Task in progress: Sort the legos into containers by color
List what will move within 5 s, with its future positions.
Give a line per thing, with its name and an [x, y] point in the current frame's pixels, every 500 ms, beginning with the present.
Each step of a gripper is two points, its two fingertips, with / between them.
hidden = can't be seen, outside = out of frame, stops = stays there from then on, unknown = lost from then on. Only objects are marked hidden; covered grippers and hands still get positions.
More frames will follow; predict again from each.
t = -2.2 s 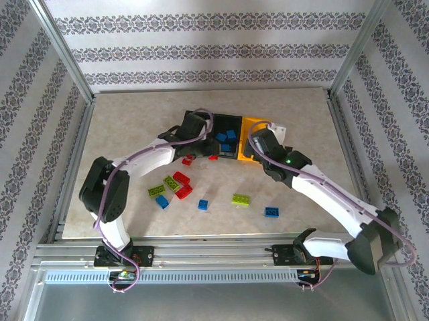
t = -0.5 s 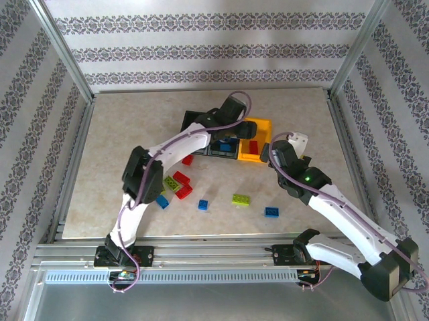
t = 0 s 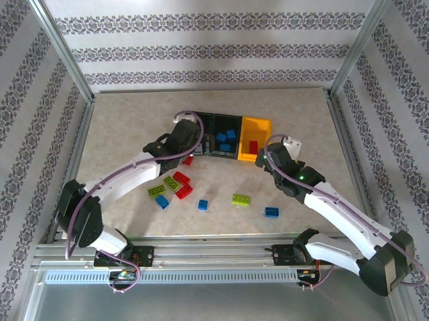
lime green lego brick: [157, 191] [157, 191] hidden [154, 195] [153, 195] [151, 196] [150, 197] stops
robot's left gripper: [185, 140]/[208, 140] [145, 174]/[169, 167] [141, 195]/[163, 187] [144, 197]/[166, 191] [143, 198]/[161, 192] [143, 198]/[162, 191] [143, 198]/[161, 191] [137, 200]/[155, 191] [136, 207]/[153, 195] [136, 206]/[152, 196] [137, 203]/[154, 194]
robot's right gripper: [266, 154]/[290, 162] [254, 163]/[279, 170] [247, 168]/[271, 173] [245, 168]/[270, 174] [245, 169]/[270, 175] [245, 169]/[269, 175] [244, 170]/[268, 175] stops

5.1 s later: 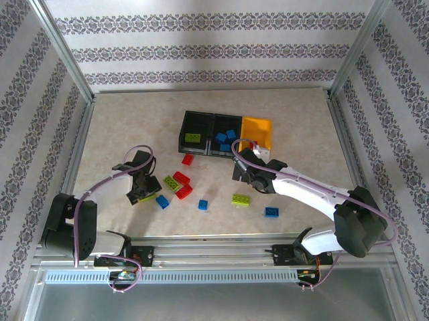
lime green lego brick: [147, 197] [149, 196] [150, 195] [150, 195] [163, 171] hidden hidden [200, 128] stops
robot's left gripper: [139, 198]/[155, 190] [140, 195]/[157, 187] [141, 196]/[157, 189] [142, 195]/[156, 190] [153, 170]/[166, 165] [178, 134]/[191, 131] [188, 123]/[201, 123] [188, 123]/[204, 124] [184, 124]/[205, 124] [171, 120]/[195, 118] [147, 132]/[170, 125]
robot's right gripper: [241, 172]/[265, 177] [240, 171]/[264, 176] [240, 172]/[264, 177] [240, 171]/[264, 176] [240, 170]/[264, 176] [239, 171]/[263, 176] [237, 173]/[261, 177] [229, 178]/[254, 179] [214, 188]/[239, 185] [196, 204]/[218, 198] [194, 208]/[212, 203]

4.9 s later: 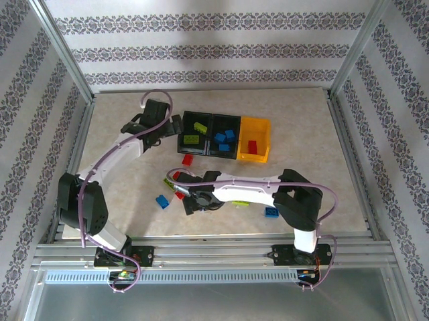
small blue lego brick: hidden [203, 205] [205, 205] [207, 203] hidden hidden [224, 136] hidden hidden hidden hidden
robot's left gripper: [153, 129]/[176, 124] [144, 132]/[167, 124] [145, 132]/[167, 124] [144, 132]/[167, 123] [142, 135]/[165, 127] [140, 137]/[162, 128] [140, 146]/[163, 137] [142, 151]/[164, 143] [142, 155]/[164, 147] [139, 160]/[160, 150] [137, 164]/[158, 153]
robot's right gripper: [192, 207]/[212, 202] [196, 205]/[213, 202] [199, 206]/[212, 203] [203, 205]/[211, 204] [210, 180]/[217, 178] [220, 138]/[228, 138] [223, 131]/[230, 130] [220, 132]/[230, 130] [218, 136]/[231, 133] [197, 162]/[210, 157] [177, 187]/[198, 177]

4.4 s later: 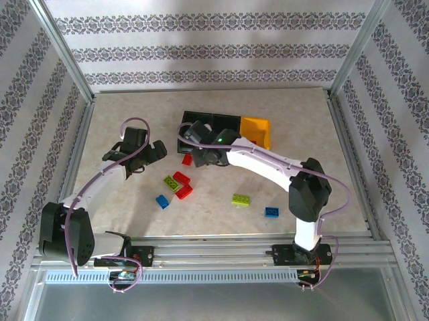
red lego brick: [184, 191] [184, 192] [184, 192] [184, 192] [186, 192] [187, 191] hidden hidden hidden [253, 134] [252, 134]
robot's right gripper: [200, 157]/[214, 153] [179, 185]/[200, 175] [176, 191]/[196, 181] [176, 196]/[195, 187] [177, 197]/[193, 189] [179, 196]/[192, 189] [200, 177]/[214, 172] [238, 148]/[253, 147] [247, 133]/[261, 133] [248, 132]/[264, 132] [249, 130]/[266, 130]

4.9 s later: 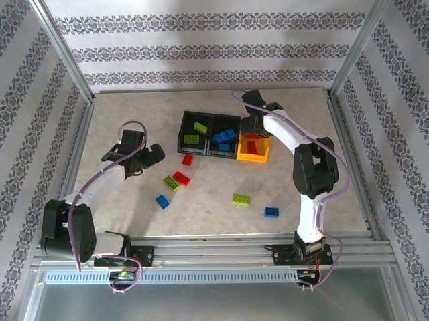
robot's right gripper: [248, 130]/[266, 130] [233, 136]/[252, 134] [195, 165]/[213, 161] [184, 163]/[201, 161] [180, 162]/[197, 161] [181, 161]/[196, 160] [181, 160]/[191, 159] [190, 167]/[196, 166] [210, 163]/[217, 162] [247, 143]/[253, 143] [253, 139]/[259, 140]

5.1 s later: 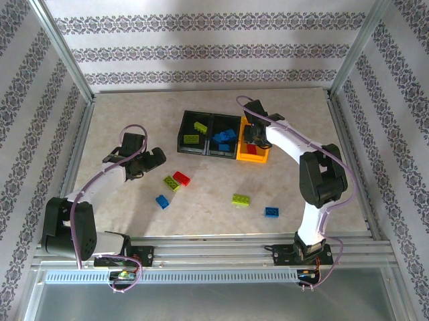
lime green lego brick: [172, 183] [172, 183] [172, 183] hidden hidden hidden hidden [162, 182] [161, 183] [159, 184] hidden
robot's left gripper: [141, 169]/[160, 158] [143, 174]/[162, 163] [151, 182]/[174, 176] [160, 188]/[183, 186] [159, 192]/[181, 191] [154, 187]/[174, 184] [149, 186]/[166, 181] [152, 183]/[168, 176] [152, 185]/[164, 180] [153, 184]/[160, 181] [161, 162]/[168, 160]
robot's right gripper: [251, 139]/[258, 140] [249, 138]/[259, 140] [249, 138]/[264, 141] [244, 142]/[268, 146] [247, 143]/[271, 148] [245, 144]/[269, 148] [244, 144]/[268, 149] [242, 146]/[266, 150] [243, 144]/[266, 149] [246, 152]/[270, 157] [248, 170]/[272, 177]

